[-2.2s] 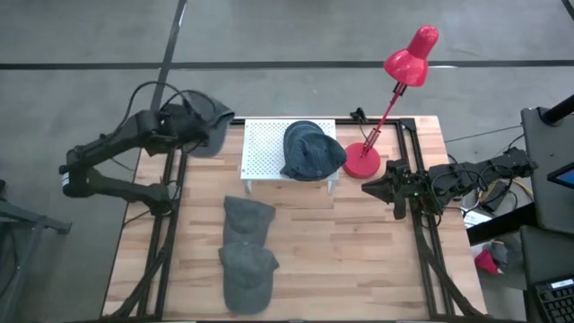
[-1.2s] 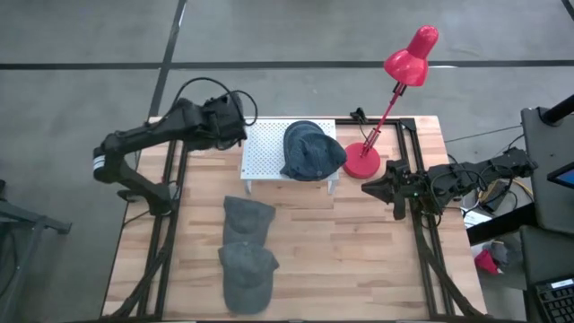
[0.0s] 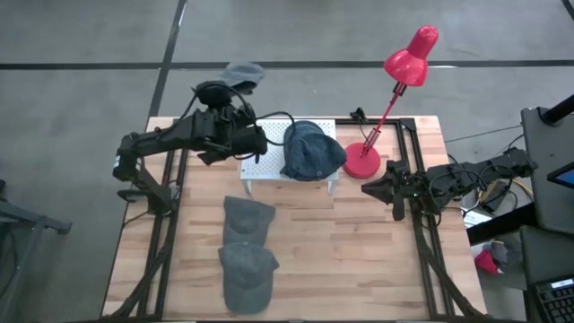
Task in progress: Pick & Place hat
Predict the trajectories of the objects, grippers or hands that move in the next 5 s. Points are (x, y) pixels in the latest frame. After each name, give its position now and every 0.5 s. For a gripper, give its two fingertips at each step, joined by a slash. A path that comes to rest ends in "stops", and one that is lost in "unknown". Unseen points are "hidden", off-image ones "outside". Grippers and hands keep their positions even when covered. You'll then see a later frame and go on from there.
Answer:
grey baseball cap: (239, 83) (255, 102) (271, 120) (274, 124) (274, 125) (270, 123) (262, 116) stops
robot's left gripper: (221, 83)/(221, 84) (240, 106)/(240, 106) (253, 124)/(253, 124) (255, 127)/(255, 127) (255, 127)/(255, 127) (252, 125)/(252, 125) (244, 115)/(244, 115) stops
robot's right gripper: (361, 190)/(361, 188) (359, 185)/(359, 183) (355, 174)/(353, 171) (342, 158)/(336, 152) (311, 133)/(309, 135) (293, 132)/(293, 136) (293, 130)/(293, 134) (289, 124)/(290, 131) (287, 116)/(289, 126) (268, 109)/(266, 120) (265, 102)/(263, 109)

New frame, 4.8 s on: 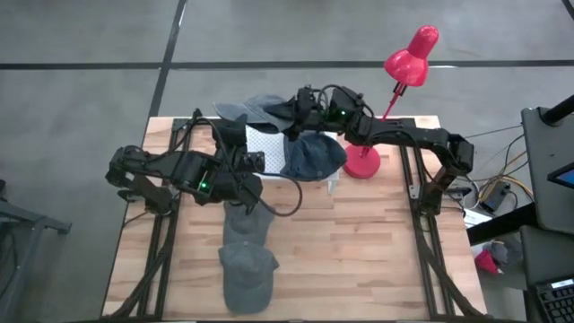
grey baseball cap: (260, 113) (261, 112) (263, 111) (267, 108) (271, 106) (283, 94) (291, 122) (299, 142) (306, 162) (314, 180) (318, 188)
robot's left gripper: (243, 115)/(243, 115) (244, 117)/(244, 117) (244, 118)/(244, 118) (246, 123)/(246, 124) (245, 123)/(246, 124) (237, 118)/(245, 127) (215, 110)/(227, 121) (226, 136)/(235, 147) (232, 154)/(240, 162) (248, 168)/(252, 175) (266, 177)/(269, 182)
robot's right gripper: (265, 107)/(263, 118) (262, 105)/(262, 107) (262, 107)/(262, 107) (270, 96)/(270, 96) (273, 89)/(273, 89) (277, 88)/(277, 88) (290, 116)/(290, 116) (307, 147)/(307, 147) (325, 170)/(325, 170) (340, 187)/(340, 187) (345, 193)/(345, 193)

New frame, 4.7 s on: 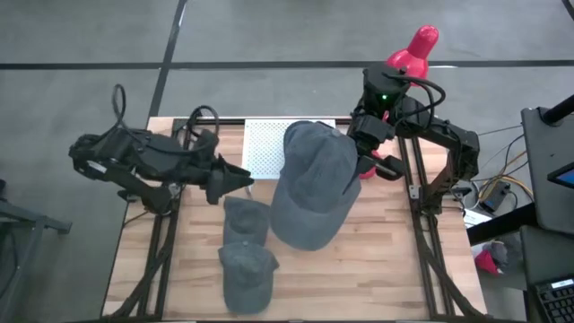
grey baseball cap: (317, 187) (318, 189) (316, 186) (315, 183) (311, 177) (303, 172) (301, 172) (285, 171) (285, 174) (280, 170) (281, 161)
robot's left gripper: (251, 172)/(255, 178) (274, 173)/(276, 176) (287, 181)/(285, 182) (274, 175)/(270, 174) (271, 174)/(267, 174) (271, 170)/(266, 170) (280, 174)/(275, 174) (274, 170)/(267, 170) (275, 175)/(269, 175) (273, 173)/(273, 173) (276, 167)/(276, 167)
robot's right gripper: (345, 192)/(345, 192) (344, 195)/(344, 195) (342, 191)/(342, 191) (342, 190)/(342, 190) (336, 185)/(336, 185) (323, 180)/(323, 180) (316, 180)/(316, 180) (310, 180)/(310, 180) (306, 175)/(306, 175) (298, 171)/(298, 171) (309, 163)/(309, 163)

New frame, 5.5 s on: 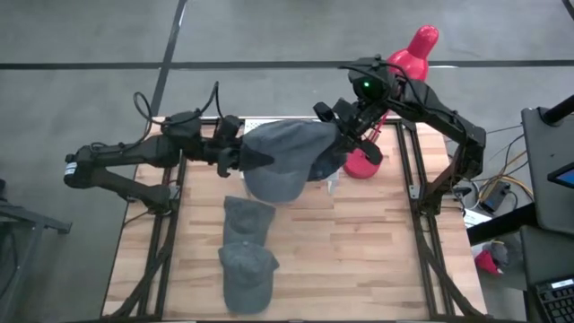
grey baseball cap: (284, 157) (275, 154) (260, 153) (249, 150) (252, 149) (260, 147) (266, 146) stops
robot's left gripper: (273, 156)/(273, 156) (264, 156)/(264, 156) (240, 162)/(240, 162) (239, 152)/(239, 152) (252, 151)/(252, 151) (259, 148)/(259, 148) (267, 144)/(267, 144) (265, 143)/(265, 143) stops
robot's right gripper: (319, 159)/(319, 159) (311, 163)/(303, 156) (313, 142)/(306, 133) stops

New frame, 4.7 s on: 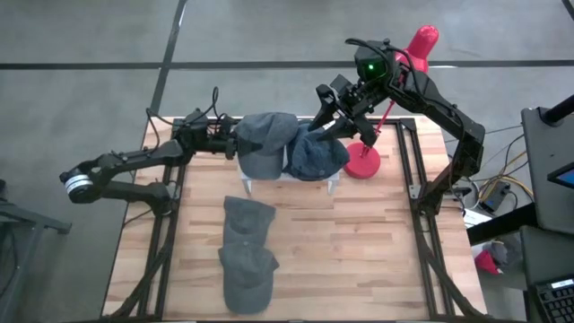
grey baseball cap: (265, 144) (265, 144) (265, 144) (264, 144) (263, 144) (263, 144) (262, 144) (259, 141) (256, 137) stops
robot's left gripper: (261, 144)/(261, 144) (261, 143)/(261, 143) (261, 143)/(261, 143) (261, 142)/(261, 143) (261, 147)/(261, 150) (260, 152)/(259, 156) (257, 153)/(257, 157) (252, 151)/(253, 156) (248, 148)/(250, 155) stops

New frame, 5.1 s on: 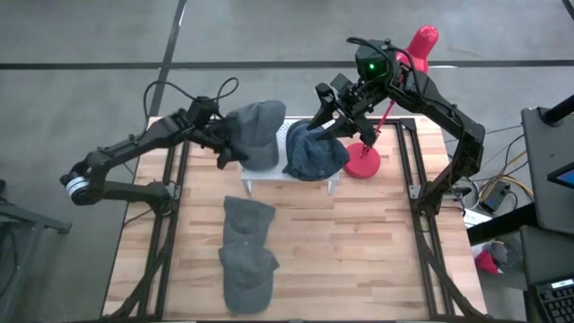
robot's left gripper: (247, 147)/(248, 156) (248, 156)/(248, 165) (248, 156)/(247, 166) (242, 151)/(241, 162) (238, 149)/(237, 160) (231, 155)/(230, 166) (229, 156)/(227, 167) (230, 161)/(229, 171) (228, 160)/(227, 170) (223, 155)/(222, 166) (219, 157)/(219, 168)

